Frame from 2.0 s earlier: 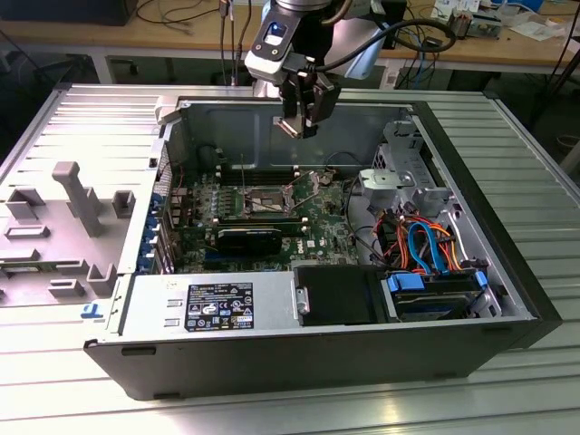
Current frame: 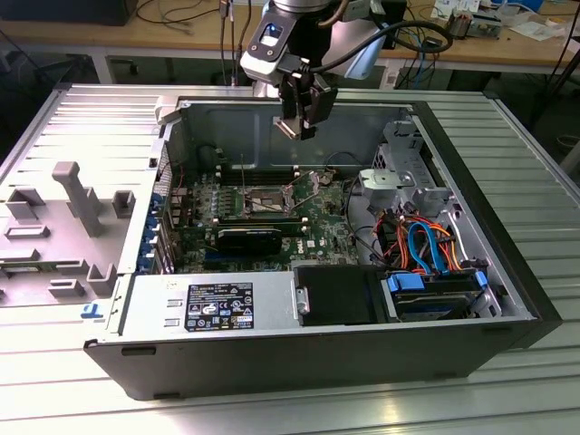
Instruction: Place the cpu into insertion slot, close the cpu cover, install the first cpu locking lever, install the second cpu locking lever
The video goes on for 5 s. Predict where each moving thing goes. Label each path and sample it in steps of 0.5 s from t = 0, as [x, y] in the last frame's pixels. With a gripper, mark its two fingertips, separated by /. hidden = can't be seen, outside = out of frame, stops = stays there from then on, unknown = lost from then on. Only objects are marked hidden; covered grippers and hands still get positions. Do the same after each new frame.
silver CPU chip: [294, 127] [294, 127] [294, 127] [294, 127] [294, 128] [294, 129] [294, 129] [294, 130] [294, 133] [294, 140] [290, 145]
gripper: [305, 137]/[290, 121] [305, 137]/[290, 121] [305, 137]/[290, 121] [305, 137]/[290, 121] [304, 138]/[291, 122] [304, 140]/[291, 123] [304, 141]/[291, 123] [304, 141]/[291, 123] [304, 143]/[291, 126] [302, 151]/[292, 133] [296, 155]/[288, 137]

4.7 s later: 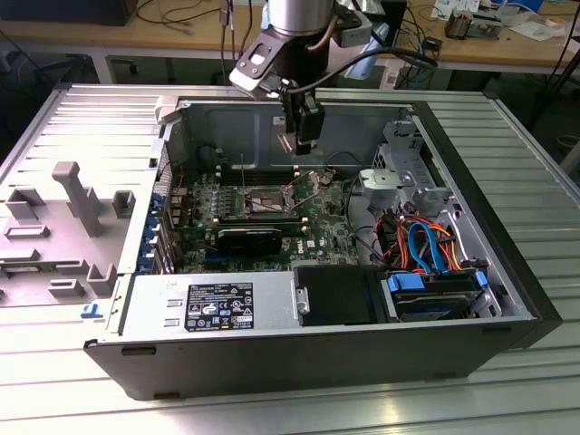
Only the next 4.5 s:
silver CPU chip: [294, 142] [287, 146] [283, 150] [280, 153] [278, 156] [275, 159] [272, 163] [269, 167] [267, 172] [266, 179]
gripper: [301, 153]/[293, 135] [292, 156]/[284, 138] [289, 159]/[283, 141] [285, 163]/[281, 144] [280, 164]/[276, 146] [279, 167]/[276, 149] [276, 172]/[273, 154] [271, 177]/[269, 159] [269, 182]/[267, 163] [268, 188]/[266, 169]

